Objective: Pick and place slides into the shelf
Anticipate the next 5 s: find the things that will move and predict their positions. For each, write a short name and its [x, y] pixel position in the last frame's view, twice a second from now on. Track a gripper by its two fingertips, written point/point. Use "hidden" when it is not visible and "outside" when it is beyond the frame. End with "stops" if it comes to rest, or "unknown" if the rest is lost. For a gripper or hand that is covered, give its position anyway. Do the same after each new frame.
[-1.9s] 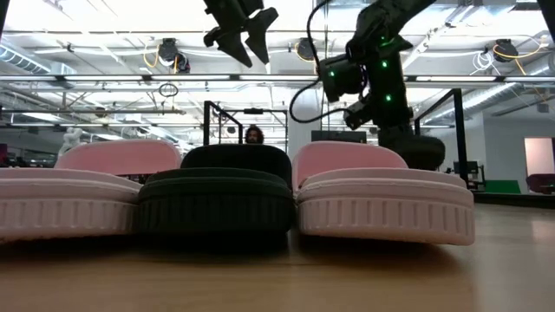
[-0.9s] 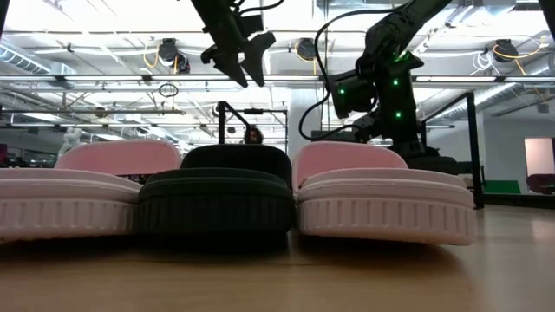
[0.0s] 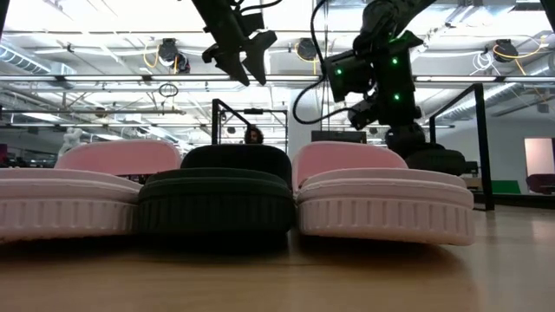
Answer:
black slide sandal: [220, 192] [220, 192] [220, 192] [220, 192] [220, 192] [220, 192] [220, 192] [220, 192] [226, 191] [252, 188] [229, 143]
pink slide sandal: [380, 196] [380, 196] [380, 196] [380, 196] [380, 196] [380, 196] [380, 196] [380, 196] [383, 196] [398, 195] [373, 192]
robot's left gripper: [250, 85]/[265, 84] [250, 85]/[265, 84] [227, 82]/[238, 83] [158, 53]/[169, 50] [149, 48]/[161, 47] [149, 48]/[159, 47] [148, 46]/[161, 43] stops
robot's right gripper: [409, 160]/[405, 147] [435, 136]/[425, 125] [407, 125]/[405, 123] [290, 55]/[288, 77] [269, 65]/[263, 89] [276, 80]/[263, 99] [279, 118]/[258, 124] [266, 126]/[252, 127] [253, 167]/[244, 157] [247, 182]/[246, 165] [243, 152]/[243, 151]

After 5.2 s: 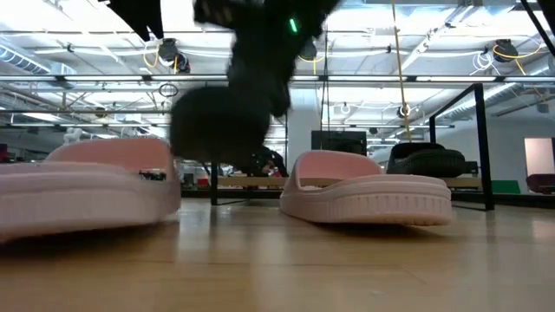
black slide sandal: [220, 125] [261, 63] [330, 114] [355, 140] [361, 140] [365, 150] [368, 157] stops
robot's left gripper: [150, 43]/[162, 41] [150, 43]/[162, 41] [151, 43]/[161, 42] [153, 40]/[164, 41] [158, 40]/[169, 41] [158, 40]/[170, 41] [163, 39]/[175, 39] stops
robot's right gripper: [222, 114]/[222, 114] [291, 57]/[291, 57] [342, 118]/[342, 117] [357, 118]/[357, 118] [357, 129]/[357, 129] [361, 140]/[361, 140] [365, 148]/[365, 148] [364, 152]/[364, 152] [369, 157]/[369, 157] [370, 163]/[370, 160] [368, 164]/[367, 155]

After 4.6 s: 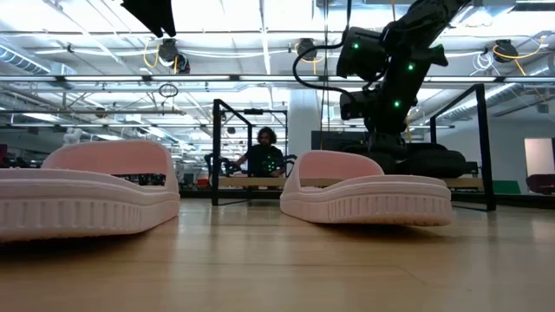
robot's left gripper: [163, 39]/[175, 39] [163, 39]/[175, 39] [163, 39]/[175, 39] [163, 39]/[175, 39] [163, 39]/[175, 38] [163, 39]/[176, 38] [190, 44]/[200, 37] [186, 112]/[196, 109] [200, 128]/[210, 128] [210, 132]/[221, 132] [218, 134]/[228, 132]
robot's right gripper: [370, 164]/[370, 160] [367, 163]/[366, 153] [375, 164]/[373, 153] [382, 165]/[377, 153] [375, 153]/[370, 142] [379, 145]/[371, 136] [340, 66]/[339, 64] [332, 39]/[333, 41] [328, 40]/[331, 39] [319, 35]/[324, 34] [319, 34]/[323, 34]

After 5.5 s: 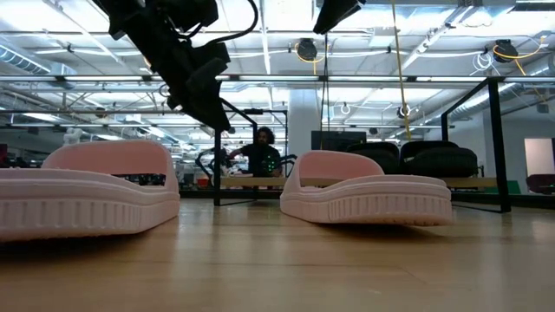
black slide sandal: [438, 159] [437, 159] [435, 160] [419, 161] [404, 162] [395, 162] [386, 163] stops
black slide sandal: [371, 160] [370, 160] [369, 160] [357, 161] [346, 162] [340, 162] [334, 163] stops
wooden shelf with black metal frame: [359, 166] [356, 166] [356, 166] [343, 167] [330, 168] [322, 168] [314, 168] [307, 168] stops
robot's left gripper: [225, 131]/[230, 130] [228, 130]/[228, 130] [226, 131]/[227, 130] [223, 128]/[224, 128] [215, 127]/[216, 126] [204, 132]/[206, 131] [196, 136]/[199, 136] [193, 140]/[199, 140] [191, 139]/[203, 140] [189, 137]/[205, 136] [192, 92]/[207, 72]

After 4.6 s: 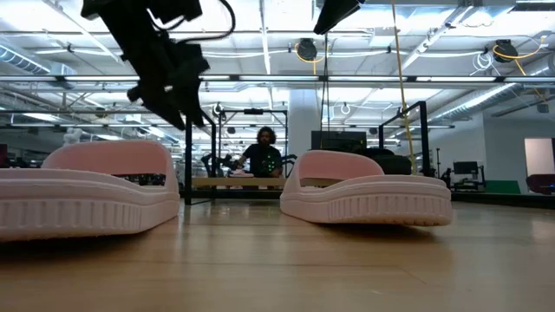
pink slide sandal: [83, 193] [83, 193] [83, 193] [83, 193] [83, 193] [83, 193] [82, 183] [80, 156] [78, 129] [140, 69] [239, 26]
robot's left gripper: [187, 131]/[203, 128] [190, 80]/[203, 54] [151, 81]/[166, 51] [109, 100]/[126, 58] [98, 61]/outside [2, 123]/[4, 72] [69, 152]/[85, 130] [86, 179]/[101, 172] [94, 175]/[98, 175] [133, 93]/[133, 93] [244, 21]/[244, 21]
robot's right gripper: [316, 32]/[320, 32] [315, 32]/[320, 32] [314, 30]/[318, 30] [393, 66]/[390, 57] [424, 72]/[427, 68] [442, 87]/[444, 84] [429, 90]/[430, 88] [426, 89]/[428, 88] [424, 89]/[426, 87] [415, 87]/[417, 86] [403, 83]/[407, 84]

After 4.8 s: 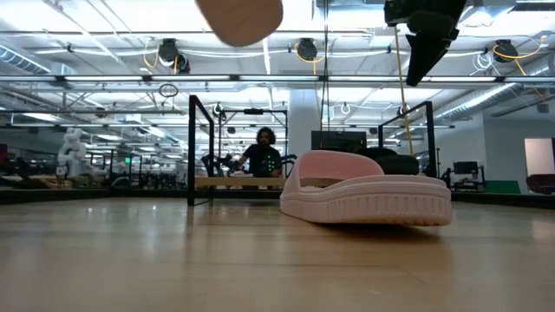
pink slide sandal: [236, 4] [244, 58] [252, 111] [244, 125] [240, 140] [240, 150] [241, 153] [240, 157] [237, 162] stops
robot's left gripper: [212, 6]/[213, 6] [263, 60]/[263, 60] [248, 120]/[248, 120] [236, 123]/[236, 123] [236, 135]/[236, 135] [235, 144]/[235, 145] [232, 151]/[233, 152] [229, 151]/[233, 155] [224, 152]/[230, 160] [225, 151]/[233, 160] [228, 130]/[238, 137]
robot's right gripper: [408, 85]/[411, 85] [402, 83]/[406, 84] [392, 80]/[396, 81] [385, 76]/[389, 78] stops

